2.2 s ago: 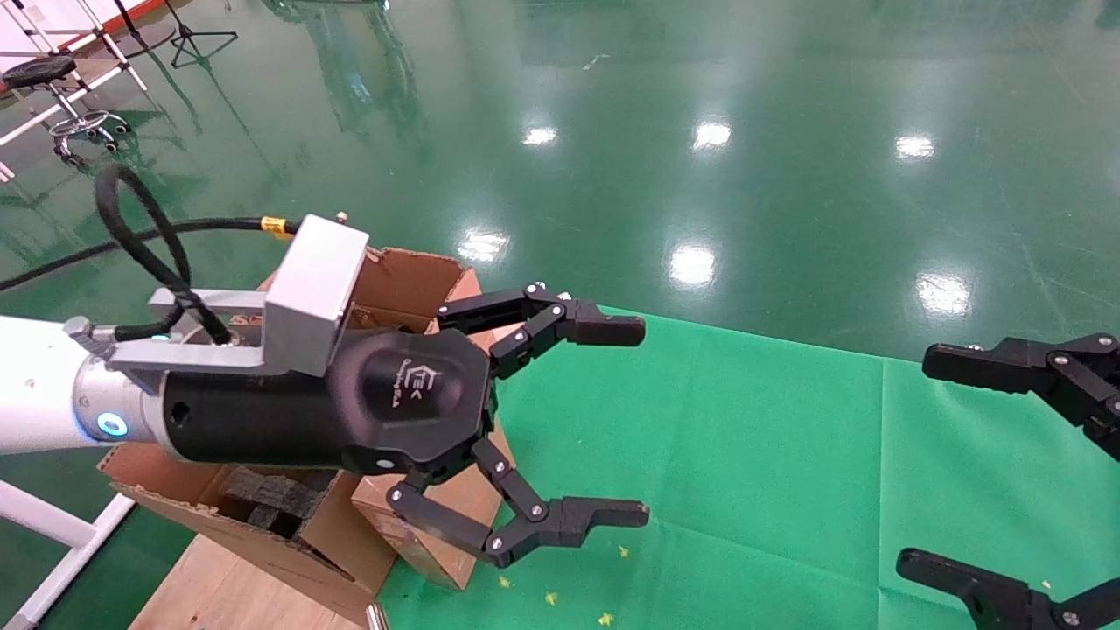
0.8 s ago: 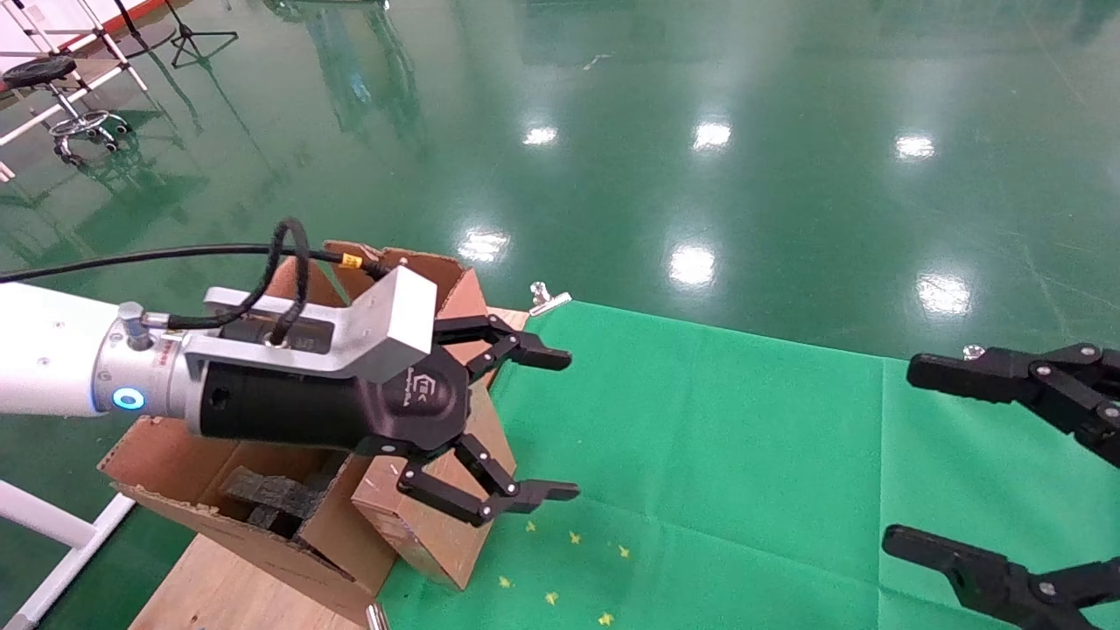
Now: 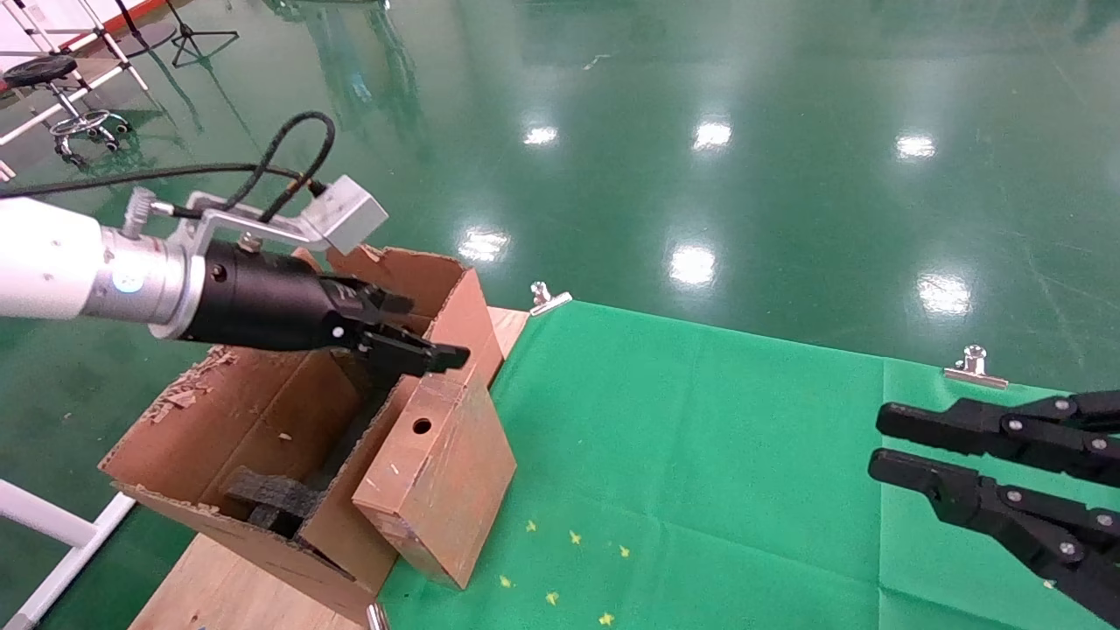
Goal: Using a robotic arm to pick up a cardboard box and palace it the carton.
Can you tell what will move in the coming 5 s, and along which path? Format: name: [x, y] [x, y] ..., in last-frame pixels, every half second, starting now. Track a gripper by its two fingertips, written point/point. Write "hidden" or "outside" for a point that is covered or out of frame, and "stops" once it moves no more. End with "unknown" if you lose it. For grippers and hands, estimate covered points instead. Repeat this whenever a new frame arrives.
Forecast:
small cardboard box: [434, 474] [434, 474] [434, 474] [434, 474] [434, 473] [429, 373] [323, 273] [253, 294] [248, 367] [257, 393] [270, 408]
robot's left gripper: [465, 395]/[430, 345] [462, 448]/[429, 398] [461, 475]/[430, 422] [461, 475]/[431, 424] [462, 462]/[440, 425] [443, 338]/[431, 320] [292, 219]/[278, 203] [241, 313]/[228, 299] [245, 357]/[232, 347] [266, 394]/[253, 386] [278, 406]/[265, 399]

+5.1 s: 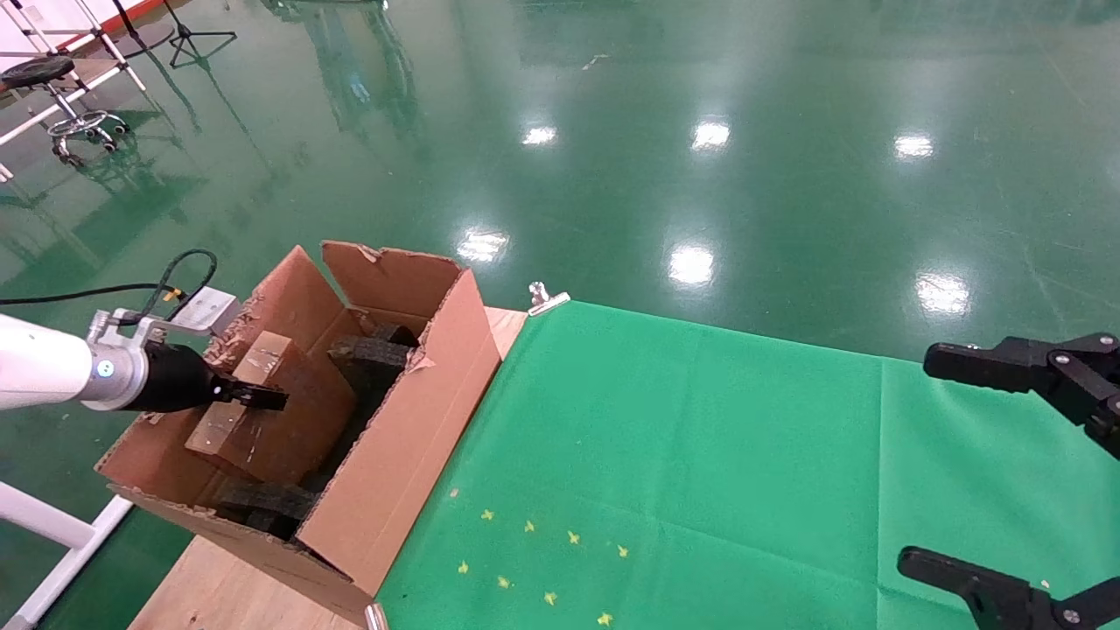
small cardboard box: [273, 411] [278, 411] [322, 446] [322, 446] [322, 446] [322, 446] [322, 446] hidden hidden [322, 446] [322, 446]
robot's left gripper: [279, 406]/[266, 398] [280, 407]/[261, 396] [295, 373]/[260, 353] [300, 333]/[258, 307] [366, 307]/[329, 273] [458, 302]/[428, 253] [548, 350]/[529, 273] [621, 502]/[624, 361] [633, 591]/[649, 411] [631, 565]/[643, 396] [630, 558]/[641, 392]

